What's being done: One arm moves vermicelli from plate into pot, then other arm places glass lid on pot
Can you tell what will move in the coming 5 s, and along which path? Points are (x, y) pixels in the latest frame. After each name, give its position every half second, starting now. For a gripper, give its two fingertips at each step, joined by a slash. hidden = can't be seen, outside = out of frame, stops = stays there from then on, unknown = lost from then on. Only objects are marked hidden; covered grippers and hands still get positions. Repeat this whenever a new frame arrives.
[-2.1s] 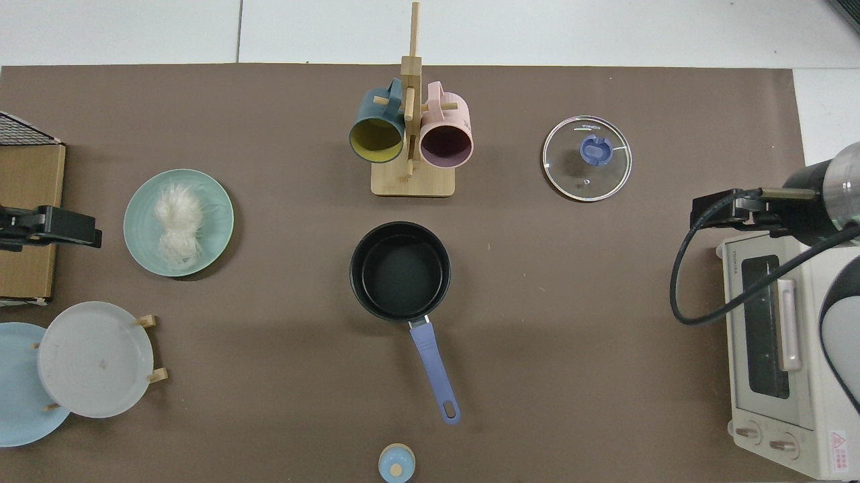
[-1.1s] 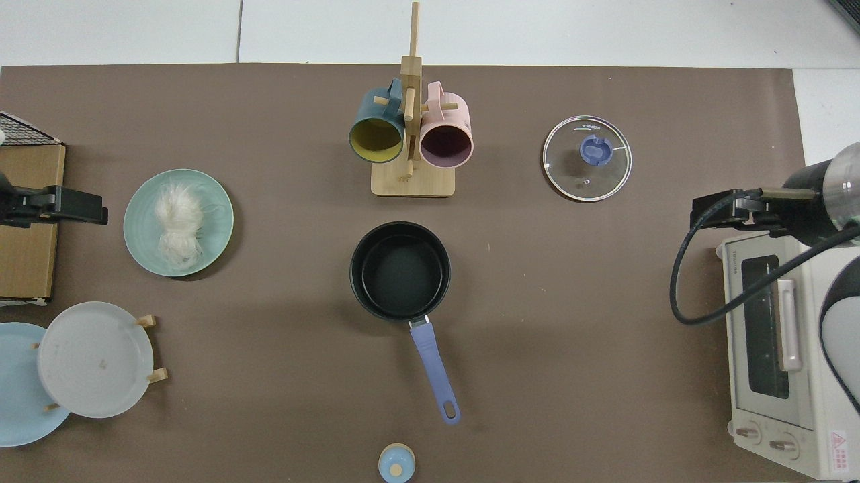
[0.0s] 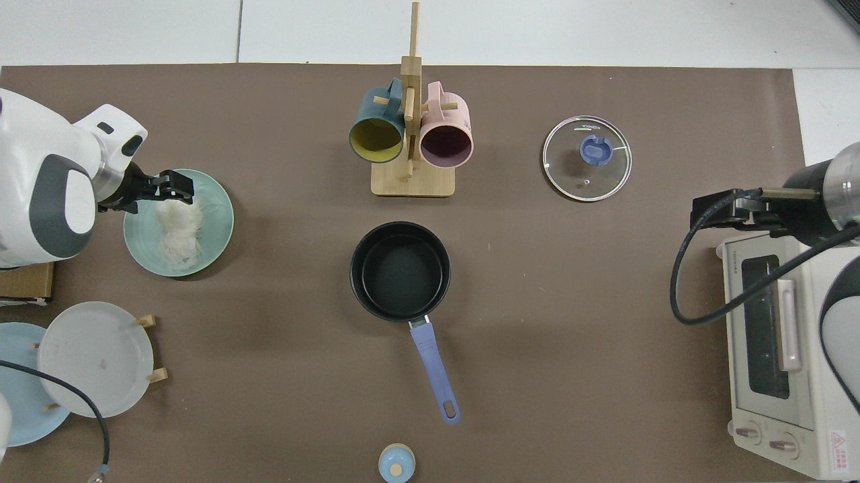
white vermicelli bundle: (179, 224) (179, 224) (174, 222) (167, 210) (228, 215) (349, 248) (398, 280) (404, 281) (402, 277) stops
robot's left gripper: (190, 200)/(139, 209) (208, 214)/(161, 224) (198, 222)/(173, 227) (169, 195)/(146, 203) (215, 194)/(189, 208) (366, 233)/(344, 243) (413, 265)/(392, 273) (416, 266)/(396, 273) (419, 259)/(372, 272) (307, 216)/(249, 238) (158, 247)/(88, 260)
robot's right gripper: (772, 230)/(698, 223) (772, 230)/(698, 223) (772, 230)/(698, 223) (772, 230)/(698, 223) (772, 230)/(698, 223) (776, 231)/(702, 223) (784, 225)/(710, 216) (717, 156)/(657, 149) (648, 137)/(597, 135) (632, 136)/(584, 135) (618, 140)/(572, 141)

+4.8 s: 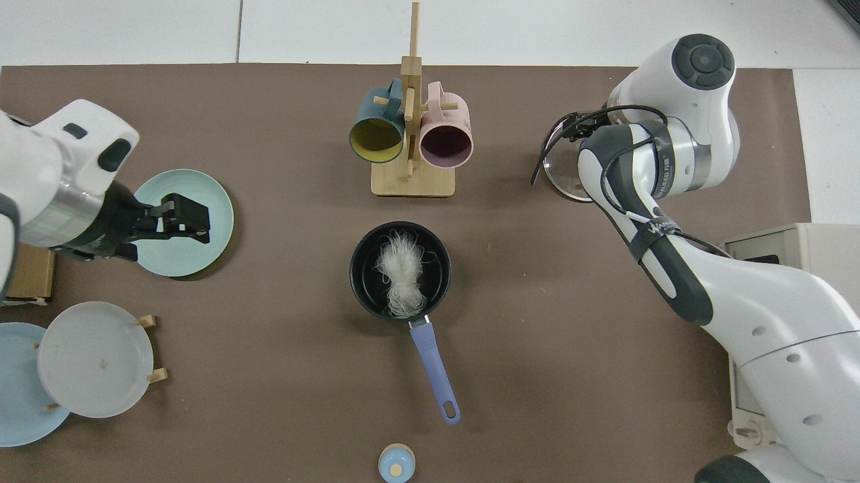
glass lid with blue knob: (587, 158) (588, 158) (591, 155) (597, 157) (592, 193) (529, 240) (438, 278) (413, 277) (401, 275) stops
robot's left gripper: (203, 237)/(137, 254) (130, 247)/(59, 255) (134, 244)/(63, 252) stops
robot's right gripper: (621, 137)/(575, 138) (613, 145)/(569, 147) (603, 147)/(583, 148) (613, 143)/(592, 143) (620, 190)/(595, 191) (552, 230)/(525, 229) (463, 268)/(437, 267) (423, 272)/(400, 270) (414, 266)/(392, 265) (414, 264)/(391, 263) (410, 259)/(388, 258)

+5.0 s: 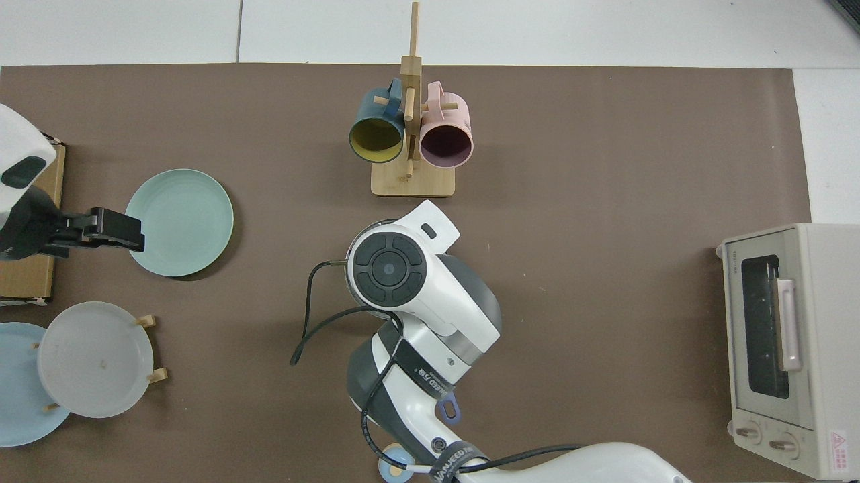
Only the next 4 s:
robot's left gripper: (140, 244)/(69, 251) (140, 244)/(69, 251) (140, 244)/(69, 251) (139, 244)/(68, 251) (139, 244)/(68, 251) (139, 244)/(68, 251) (118, 242)/(43, 246) stops
robot's right gripper: (410, 259)/(388, 258) (412, 260)/(390, 259) (414, 262)/(391, 262) (427, 259)/(376, 258) (478, 222)/(420, 214) (642, 186)/(574, 176) (737, 186)/(668, 181) (757, 236)/(686, 232) (755, 255)/(686, 253)

